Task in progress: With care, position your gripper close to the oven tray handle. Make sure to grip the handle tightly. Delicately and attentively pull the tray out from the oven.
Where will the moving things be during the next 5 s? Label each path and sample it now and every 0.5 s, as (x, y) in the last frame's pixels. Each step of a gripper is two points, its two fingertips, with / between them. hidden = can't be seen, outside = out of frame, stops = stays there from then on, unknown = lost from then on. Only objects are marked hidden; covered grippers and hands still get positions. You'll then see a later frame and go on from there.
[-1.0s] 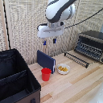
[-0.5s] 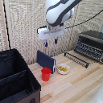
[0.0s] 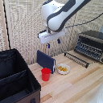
gripper: (59, 43)/(50, 47) (61, 43)/(54, 48) (63, 42)/(56, 48) (65, 40)/(59, 46) (68, 38)/(63, 45) (74, 36)/(70, 44) (79, 38)/(75, 46) (84, 40)/(79, 47) (88, 42)/(83, 48) (91, 43)/(86, 49) (91, 44)/(86, 50)

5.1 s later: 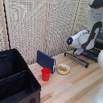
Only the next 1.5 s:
dark oven tray: (95, 45) (95, 45) (95, 45) (92, 45)
gripper: (91, 45)/(87, 50) (89, 47)/(88, 48) (89, 47)/(89, 47) (86, 48)/(86, 48)

